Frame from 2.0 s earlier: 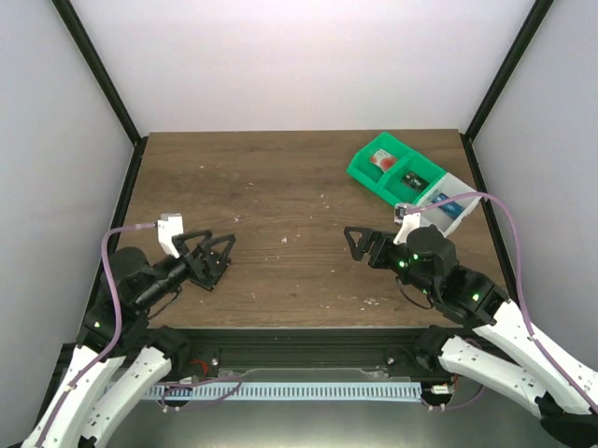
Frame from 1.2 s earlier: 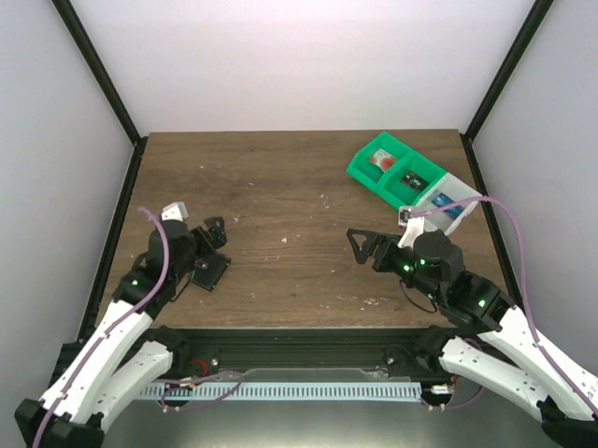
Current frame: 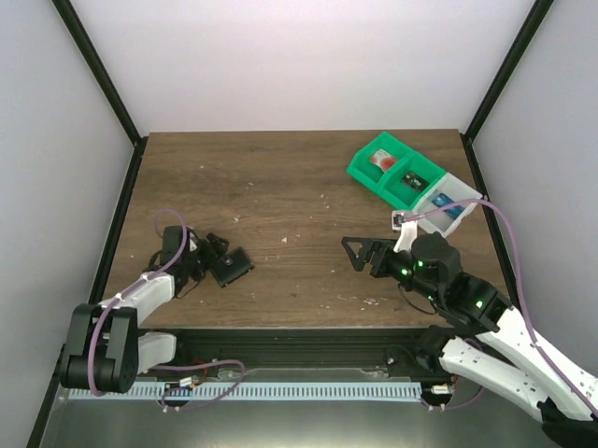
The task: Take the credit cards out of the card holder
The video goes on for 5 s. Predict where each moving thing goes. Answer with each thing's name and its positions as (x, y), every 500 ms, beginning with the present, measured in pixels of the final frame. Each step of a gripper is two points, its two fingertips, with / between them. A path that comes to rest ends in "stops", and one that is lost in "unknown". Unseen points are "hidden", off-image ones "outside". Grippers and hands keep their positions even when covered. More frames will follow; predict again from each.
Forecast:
black card holder: (232, 267) (263, 271) (275, 272) (276, 272) (275, 272) (273, 271) (275, 271) (284, 267) (293, 266) (298, 269) (302, 272)
robot's left gripper: (210, 260)/(227, 241) (248, 274)/(263, 258) (265, 280)/(275, 268) (260, 281)/(267, 274) (261, 281)/(267, 275) (263, 279)/(268, 275) (265, 279)/(269, 275) (269, 269)/(282, 263) (278, 265)/(294, 262) (288, 272)/(300, 269) (292, 271)/(301, 269)
robot's right gripper: (343, 236)/(370, 237) (326, 253)/(351, 256) (307, 260)/(322, 262) (291, 263)/(299, 264) (280, 268)/(287, 268) (278, 268)/(286, 269) (282, 267)/(282, 267) (291, 262)/(291, 262) (310, 264)/(310, 264) stops

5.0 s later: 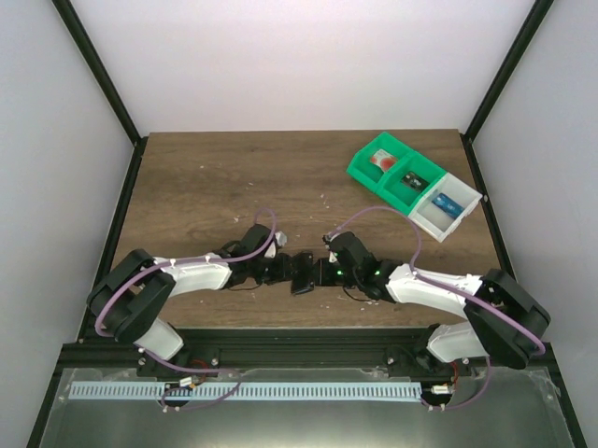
robot's left gripper: (292, 271)/(301, 269) (289, 266)/(296, 265) (292, 266)/(294, 265) (294, 269)/(298, 268) (295, 269)/(295, 269) (292, 268)/(292, 268) (285, 270)/(285, 270) (284, 279)/(284, 279) (289, 274)/(289, 274) stops
robot's right gripper: (309, 268)/(309, 268) (307, 267)/(307, 267) (308, 268)/(308, 268) (307, 269)/(307, 269) (309, 270)/(309, 270) (312, 270)/(312, 270) (316, 271)/(316, 271) (318, 275)/(328, 275) (301, 274)/(322, 272) (295, 282)/(317, 279) (303, 275)/(320, 273)

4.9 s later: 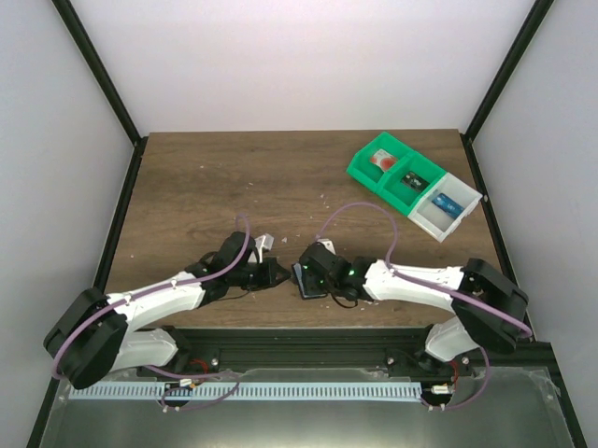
robot's left gripper: (290, 272)/(290, 272) (286, 273)/(286, 273) (272, 273)/(272, 273) (273, 276)/(273, 276) (269, 274)/(269, 274) (264, 270)/(276, 266) (286, 279)/(297, 275) (288, 273)/(296, 270) (272, 277)/(274, 277) (269, 282)/(270, 281) (269, 282)/(270, 282)
robot's right gripper: (302, 277)/(319, 274) (318, 270)/(325, 269) (339, 287)/(346, 287) (321, 267)/(331, 267) (311, 272)/(311, 272) (316, 283)/(316, 283) (316, 283)/(316, 283) (310, 282)/(320, 281) (282, 276)/(307, 275) (289, 279)/(315, 276) (287, 279)/(313, 277)

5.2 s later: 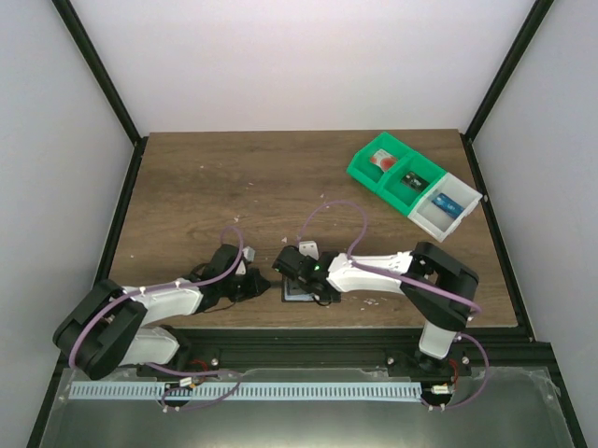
robot's left gripper: (269, 283)/(270, 282) (269, 282)/(270, 282) (270, 282)/(271, 282) (270, 284)/(272, 283) (270, 286)/(272, 285) (270, 286)/(271, 285) (270, 286)/(271, 285) (270, 286)/(271, 286) (269, 287)/(270, 287) (266, 289)/(268, 289) (276, 274)/(279, 272)
robot's right gripper: (290, 278)/(311, 276) (301, 277)/(320, 275) (319, 270)/(335, 269) (288, 274)/(312, 272) (288, 279)/(311, 276) (292, 276)/(313, 274) (295, 275)/(314, 273) (294, 278)/(318, 275) (291, 279)/(316, 276) stops

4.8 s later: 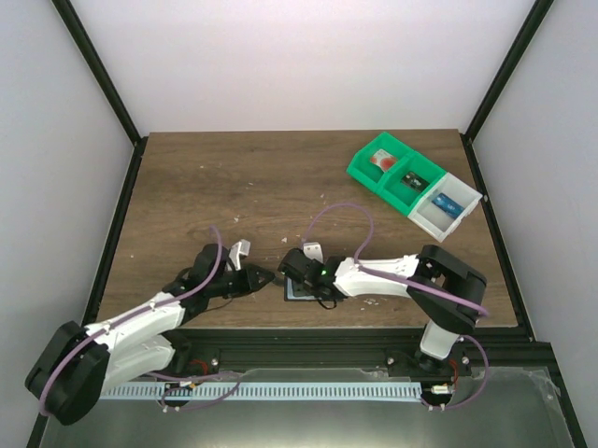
robot's left gripper: (271, 275)/(275, 273) (282, 281)/(285, 279) (280, 281)/(282, 280) stops
robot's right gripper: (296, 279)/(312, 277) (297, 279)/(313, 277) (300, 279)/(317, 277) (305, 278)/(323, 276) (311, 279)/(331, 277) (290, 275)/(315, 273) (291, 279)/(315, 277) (296, 277)/(316, 275) (303, 276)/(324, 275) (311, 279)/(332, 277) (326, 283)/(347, 281)

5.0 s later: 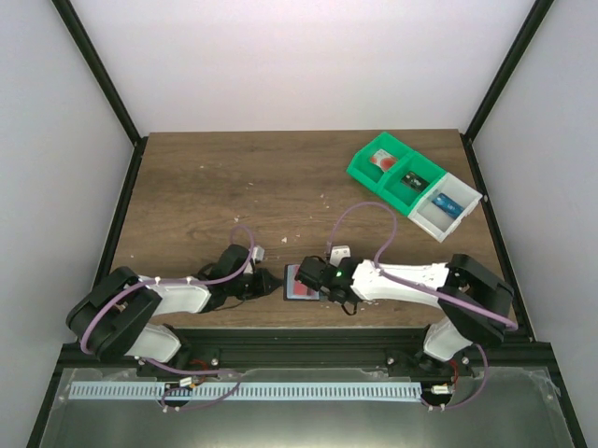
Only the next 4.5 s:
robot's left gripper: (278, 282)/(280, 281) (278, 282)/(280, 281) (278, 282)/(280, 281) (277, 282)/(280, 281) (277, 282)/(280, 281) (277, 282)/(280, 281) (277, 281)/(281, 280) (275, 282)/(283, 280) (284, 282)/(292, 279) (286, 284)/(294, 281)
robot's right gripper: (327, 282)/(349, 281) (317, 270)/(331, 269) (293, 277)/(307, 275) (290, 280)/(308, 278) (291, 280)/(307, 278) (305, 282)/(313, 282) (308, 280)/(313, 280) (311, 283)/(316, 283) (304, 282)/(310, 282) (308, 284)/(310, 284)

